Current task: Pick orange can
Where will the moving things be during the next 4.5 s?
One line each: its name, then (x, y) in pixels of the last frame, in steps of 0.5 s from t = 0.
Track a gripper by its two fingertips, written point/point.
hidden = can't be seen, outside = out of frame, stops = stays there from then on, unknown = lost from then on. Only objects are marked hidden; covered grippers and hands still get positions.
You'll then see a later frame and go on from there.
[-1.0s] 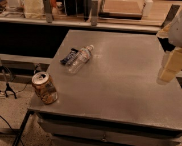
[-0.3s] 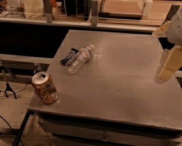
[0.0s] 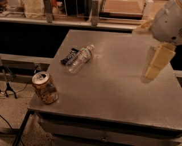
orange can: (45, 88) (45, 88) (45, 88) (45, 88) (45, 88) (45, 88) (45, 88) (45, 88) (44, 87) (41, 85)
robot gripper: (133, 33)/(146, 80) (91, 33)/(111, 83) (68, 36)/(88, 87) (58, 42)/(76, 87) (49, 48)/(63, 87) (45, 55)/(59, 91) (43, 60)/(57, 96) (40, 64)/(53, 97) (37, 72)/(46, 93) (36, 71)/(43, 90)

